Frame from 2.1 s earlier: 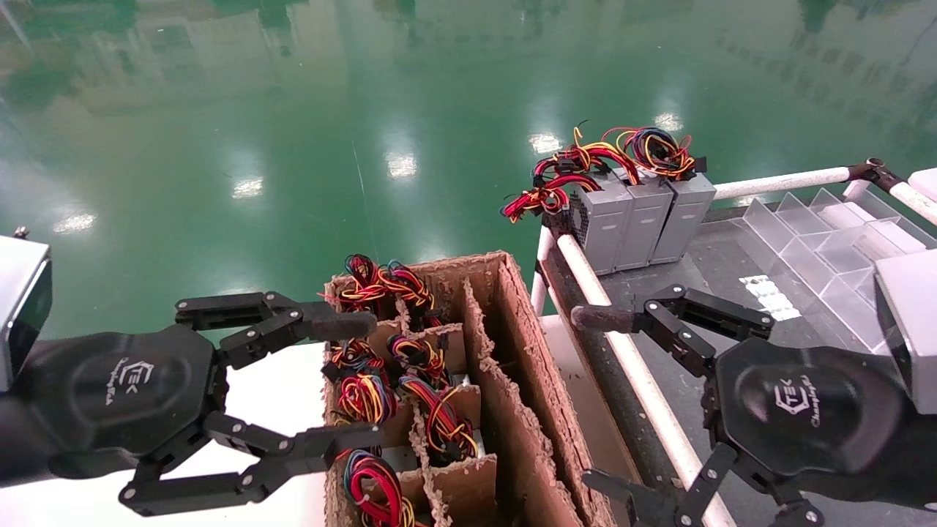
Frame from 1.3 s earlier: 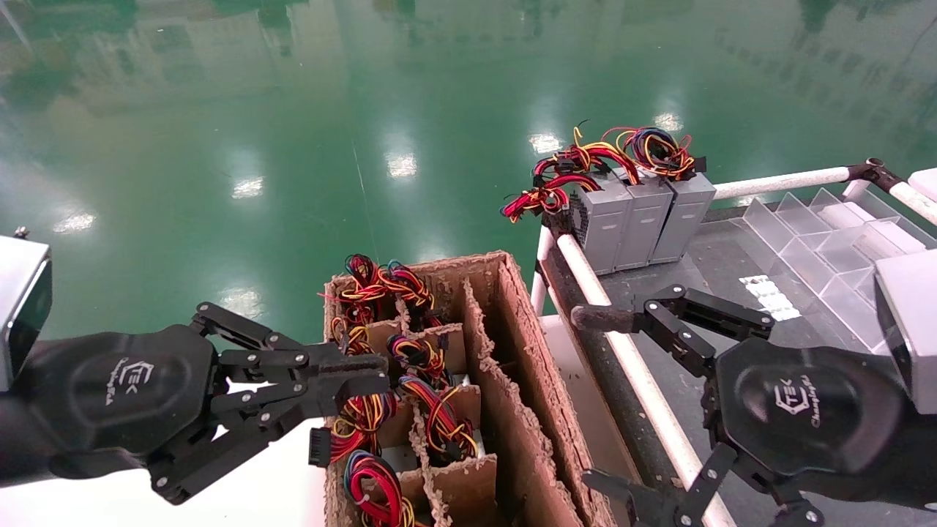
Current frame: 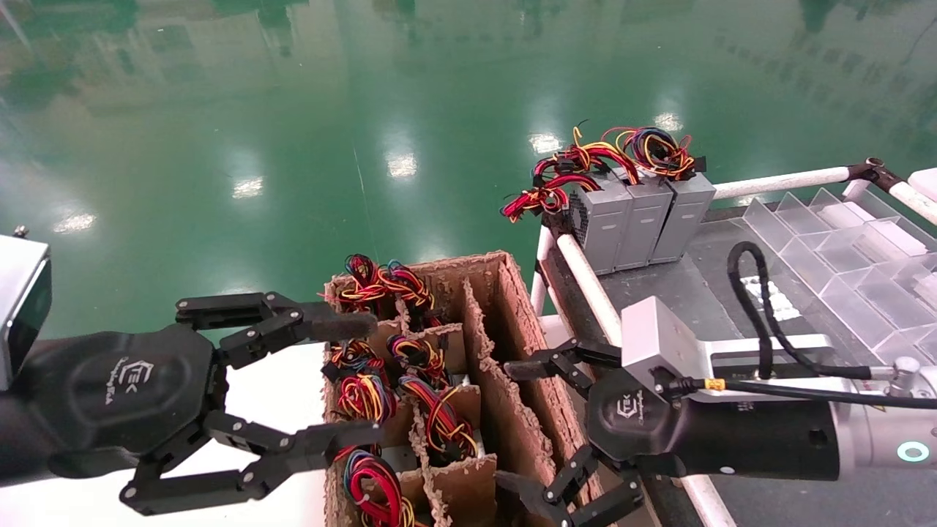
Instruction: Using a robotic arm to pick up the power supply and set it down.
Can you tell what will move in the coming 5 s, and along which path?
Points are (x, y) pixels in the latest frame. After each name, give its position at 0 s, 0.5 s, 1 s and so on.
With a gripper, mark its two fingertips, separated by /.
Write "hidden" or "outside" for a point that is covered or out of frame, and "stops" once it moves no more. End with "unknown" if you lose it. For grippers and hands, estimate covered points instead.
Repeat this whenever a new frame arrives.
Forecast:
grey power supply with coloured cables: (384, 509) (384, 509) (384, 509) (383, 510) (383, 513) (382, 514) (382, 515) (386, 505) (401, 473) (477, 362) (605, 233)
robot's left gripper: (381, 415)/(381, 340) (365, 450)/(367, 316) (355, 466)/(359, 306) stops
robot's right gripper: (492, 484)/(509, 393) (432, 525)/(453, 438) outside/(391, 480) outside/(370, 491) outside/(368, 498) outside/(367, 513) (358, 518)/(359, 513) (342, 486)/(343, 481) (363, 388)/(365, 383) (463, 223)/(465, 220) (609, 94)/(611, 92)

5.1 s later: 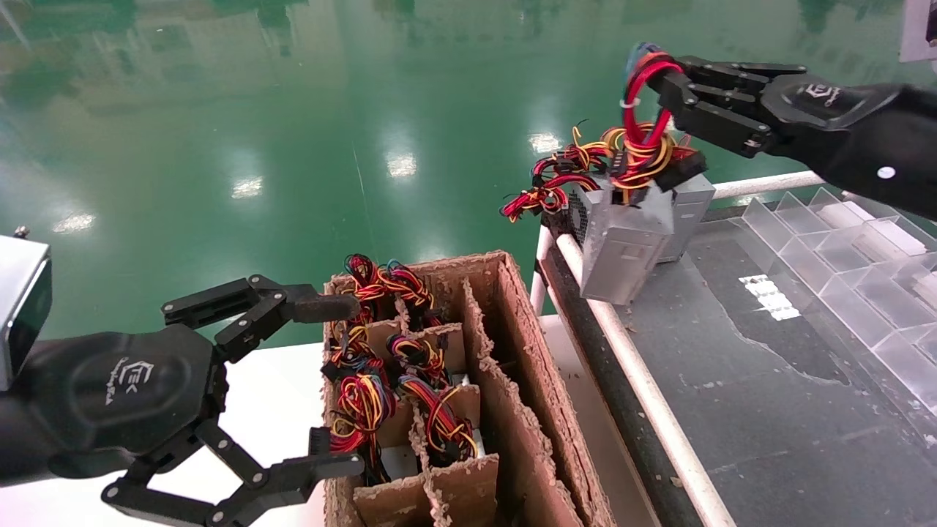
grey power supply with coloured cables: (631, 208) (663, 231) (676, 249) (648, 261) (630, 240) (619, 231) (618, 233) (622, 234) stops
robot's right gripper: (629, 89)/(630, 87) (692, 101)/(694, 99) (702, 138)/(704, 136) (641, 148)/(643, 146) (631, 119)/(634, 117) (618, 119)/(620, 117) (619, 132)/(622, 130) (620, 139)/(633, 130) (619, 138)/(649, 114) (614, 109)/(657, 79) (623, 119)/(665, 82)

